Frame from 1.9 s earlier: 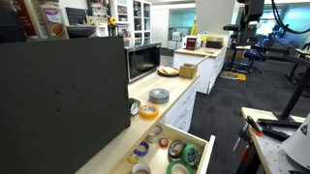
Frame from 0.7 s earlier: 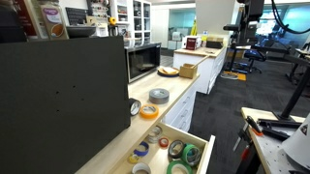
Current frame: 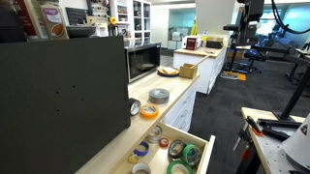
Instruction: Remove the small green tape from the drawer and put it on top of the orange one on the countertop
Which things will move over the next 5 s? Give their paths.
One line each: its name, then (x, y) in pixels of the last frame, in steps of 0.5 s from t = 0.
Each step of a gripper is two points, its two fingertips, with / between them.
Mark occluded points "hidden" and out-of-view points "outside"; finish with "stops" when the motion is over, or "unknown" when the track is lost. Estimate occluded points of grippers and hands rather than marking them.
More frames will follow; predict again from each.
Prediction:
gripper: (242, 43)/(248, 39) (240, 44)/(246, 40) (223, 65)/(226, 69) (223, 65)/(226, 69) (221, 71)/(224, 77) (208, 92)/(210, 102) (196, 105)/(197, 119) (196, 105)/(197, 119) (194, 111)/(196, 126) (186, 120)/(189, 136) (183, 126)/(186, 142)

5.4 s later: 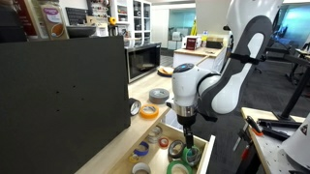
small green tape roll: (191, 155) (191, 155) (191, 155) (191, 155) (191, 155) (191, 154) (191, 154) (192, 152) (192, 145) (187, 133) (182, 121)
gripper: (186, 132)/(189, 147) (187, 133)/(192, 148) (189, 135)/(196, 149) (190, 136)/(197, 150) (192, 141)/(200, 155) (191, 145)/(196, 155) (191, 147)/(193, 152) (191, 146)/(194, 150) (194, 137)/(196, 142) (191, 126)/(194, 131) (186, 113)/(187, 118)

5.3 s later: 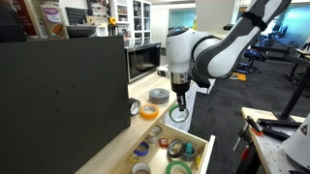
small green tape roll: (179, 113) (166, 100) (156, 98) (150, 95) (150, 91) (150, 92) (150, 92) (150, 96) (151, 100) (151, 104) (151, 104)
gripper: (180, 106)/(181, 110) (168, 92)/(168, 97) (159, 93)/(159, 96) (153, 91)/(152, 95) (152, 86)/(151, 89) (153, 87)/(153, 90) (153, 87)/(152, 91) (152, 92)/(152, 95) (156, 99)/(156, 107) (155, 97)/(155, 109) (160, 96)/(159, 108)

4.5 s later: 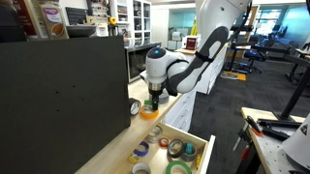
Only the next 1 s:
gripper: (155, 97)/(155, 109) (161, 96)/(160, 108) (175, 90)/(174, 101)

